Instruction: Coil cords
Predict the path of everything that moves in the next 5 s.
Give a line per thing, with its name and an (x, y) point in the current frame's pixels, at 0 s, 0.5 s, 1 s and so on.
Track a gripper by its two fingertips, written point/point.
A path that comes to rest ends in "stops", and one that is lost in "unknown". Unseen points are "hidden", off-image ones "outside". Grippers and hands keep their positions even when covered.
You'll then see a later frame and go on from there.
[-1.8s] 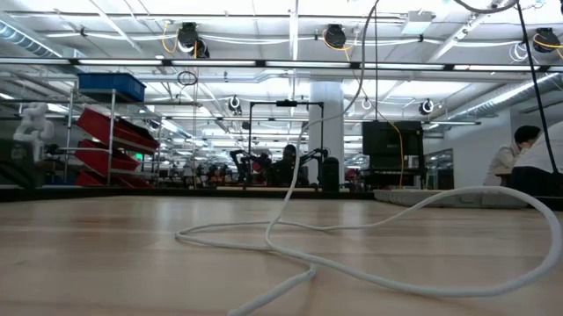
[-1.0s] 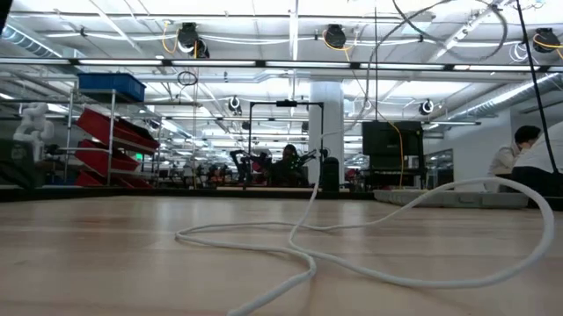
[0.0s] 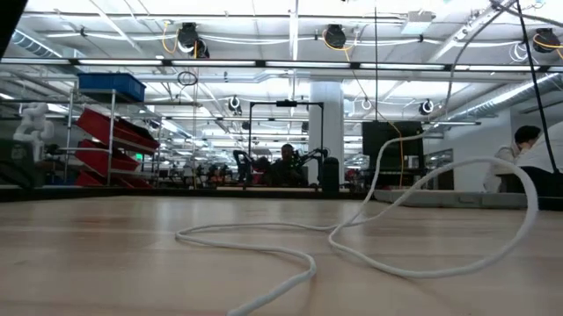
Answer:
white cord: (387, 207) (387, 204) (384, 201) (372, 197) (357, 194) (340, 192) (324, 191) (369, 207) (366, 206) (366, 202) (371, 202)

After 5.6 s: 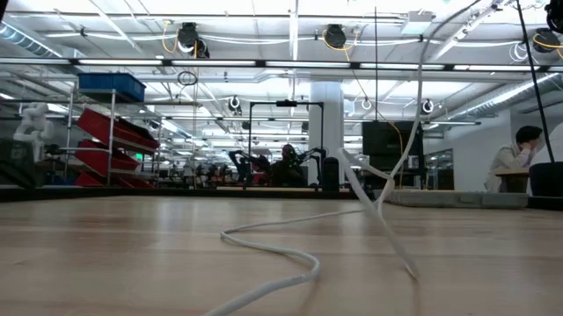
white cord: (369, 202) (346, 202) (324, 202) (310, 199) (304, 196) (335, 213) (364, 228) (368, 228) (372, 228) stops

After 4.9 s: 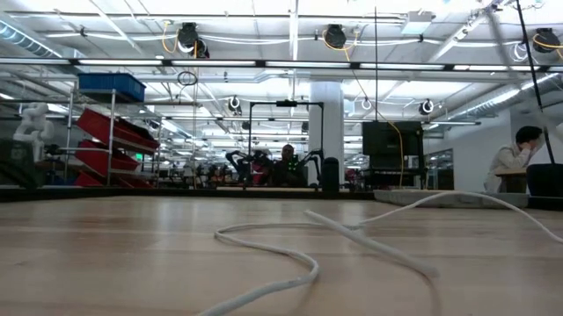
white cord: (374, 228) (374, 228) (374, 228) (371, 226) (369, 225) (369, 225) (369, 225) (363, 228) (358, 230) stops

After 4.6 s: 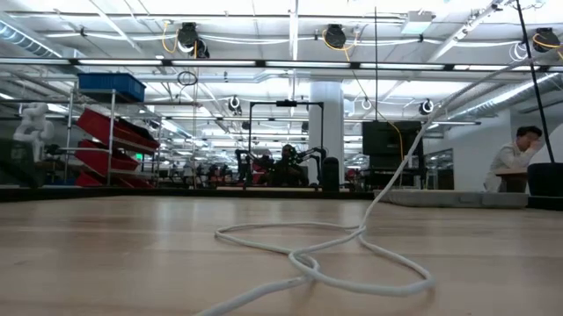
white cord: (357, 230) (357, 230) (357, 230) (357, 230) (352, 229) (334, 229) (316, 232) (311, 233) stops
right gripper: outside outside outside outside outside outside outside outside (418, 24)/(420, 30) (356, 31)/(357, 42) (294, 48)/(294, 61)

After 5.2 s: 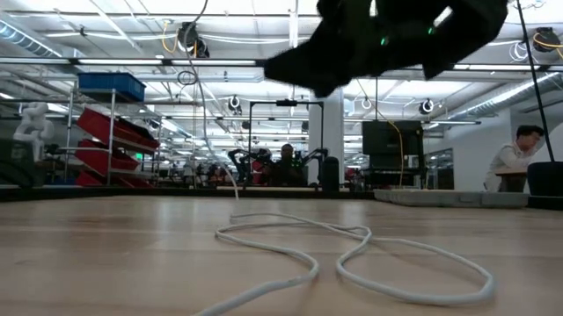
white cord: (310, 232) (310, 232) (310, 232) (316, 228) (327, 211) (339, 193) (328, 160) (304, 145) (261, 156) (235, 165) (234, 171)
right gripper: (265, 64)/(266, 75) (227, 111)/(230, 119) (201, 151)/(204, 157) (216, 162)/(219, 167) outside outside outside outside outside outside outside

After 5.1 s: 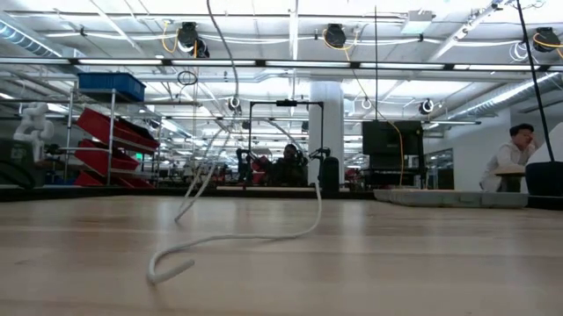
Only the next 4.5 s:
white cord: (234, 172) (215, 166) (213, 162) (222, 164) (232, 167) (257, 163) (257, 172) (274, 181) (302, 170) (329, 160)

